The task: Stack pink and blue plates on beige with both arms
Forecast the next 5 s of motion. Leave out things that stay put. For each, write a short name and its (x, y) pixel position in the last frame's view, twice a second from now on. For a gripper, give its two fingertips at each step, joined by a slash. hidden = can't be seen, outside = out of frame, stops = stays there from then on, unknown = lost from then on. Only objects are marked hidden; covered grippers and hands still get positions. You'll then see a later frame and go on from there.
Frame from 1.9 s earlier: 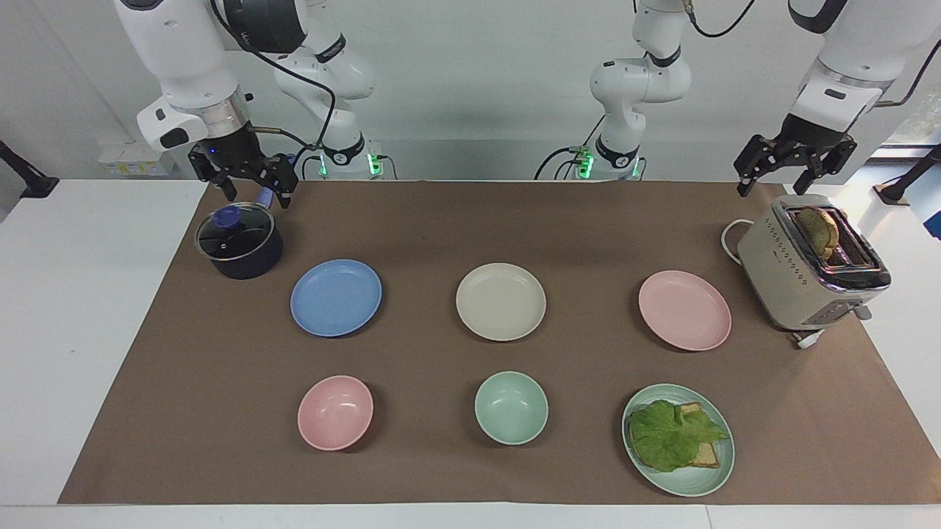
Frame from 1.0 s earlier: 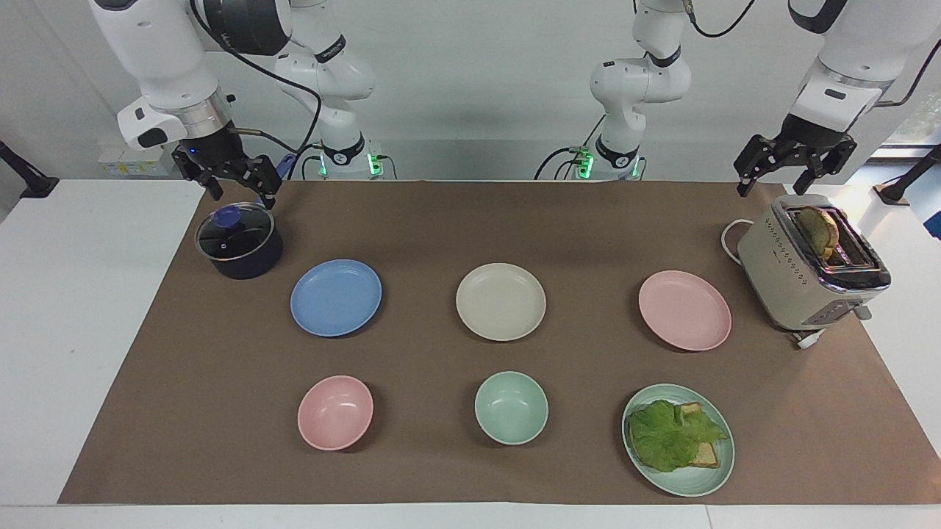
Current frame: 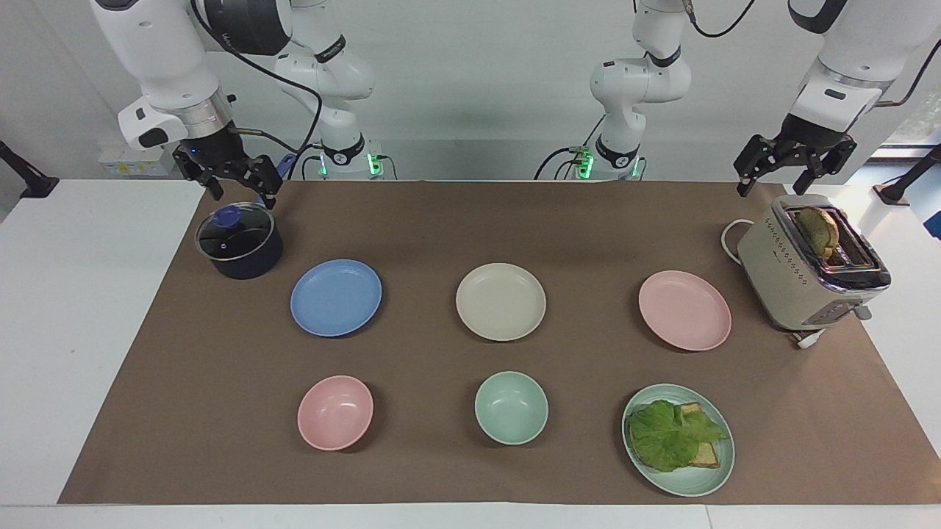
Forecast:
pink plate: (684, 310) (684, 310) (684, 310) (684, 310) (684, 310) (683, 310) (673, 303) (643, 290) (551, 282) (506, 299) (503, 300)
robot's left gripper: (737, 197)/(788, 195) (702, 262)/(745, 259) (706, 293)/(743, 287) (700, 295)/(735, 288) (696, 294)/(725, 286) (705, 293)/(711, 291) (711, 288)/(713, 287) (684, 272)/(686, 272) (568, 271)/(569, 271) (548, 291)/(554, 290) (559, 297)/(596, 292)
robot's right gripper: (221, 196)/(270, 205) (221, 197)/(270, 205) (221, 197)/(270, 205) (221, 197)/(270, 205) (221, 197)/(270, 205) (220, 198)/(269, 207) (220, 199)/(269, 207) (220, 200)/(269, 208) (220, 208)/(269, 216) (234, 235)/(281, 241) (255, 271)/(296, 274)

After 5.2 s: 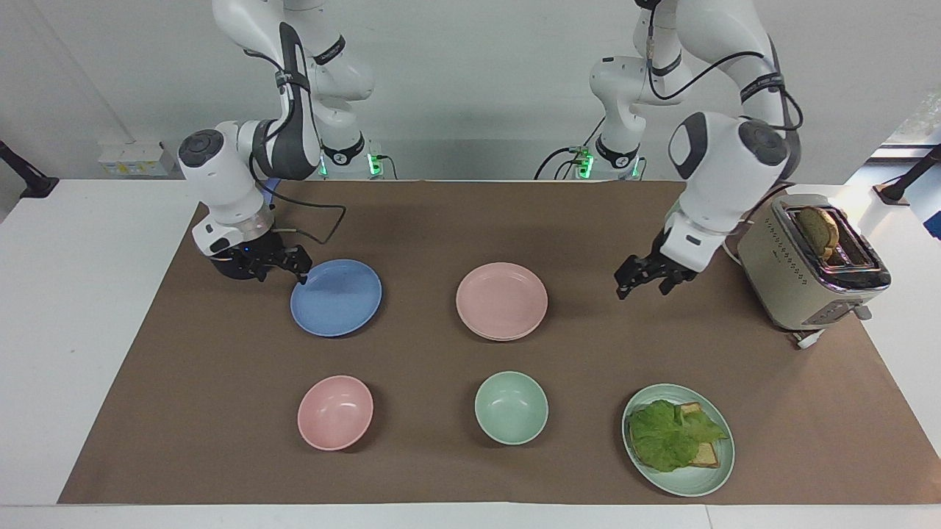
blue plate: (335, 297) (335, 297) (336, 297) (356, 294) (424, 284) (483, 286) (497, 295) stops
robot's left gripper: (621, 297)/(660, 292) (711, 251)/(758, 248) (730, 220)/(781, 217) stops
robot's right gripper: (265, 279)/(303, 282) (282, 294)/(308, 297) (297, 296)/(302, 297) (301, 285)/(303, 285) (387, 274)/(389, 275) (438, 281)/(440, 281) (452, 291)/(454, 291) (453, 290)/(464, 289) (441, 288)/(478, 286) (402, 271)/(443, 269) (309, 233)/(354, 238)

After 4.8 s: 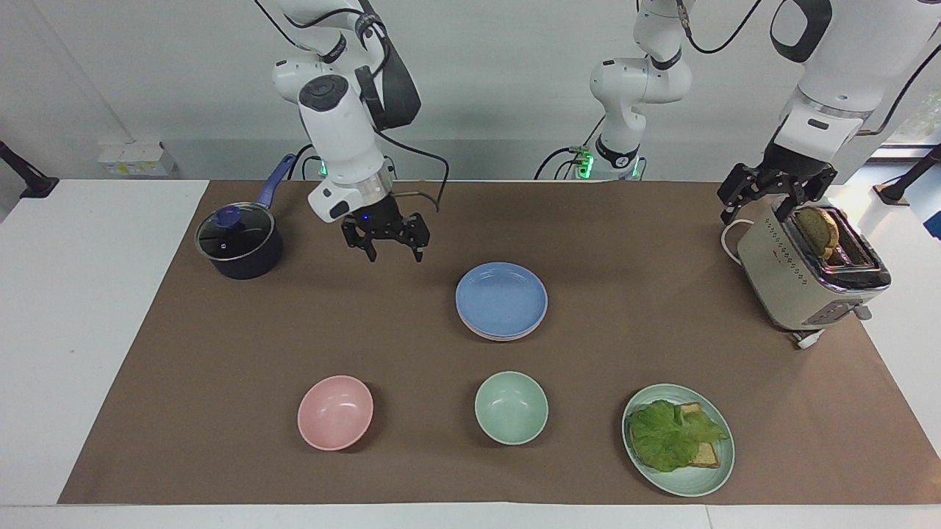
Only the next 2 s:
robot's right gripper: (347, 247)/(391, 250) (258, 215)/(305, 223) (243, 205)/(292, 212) stops

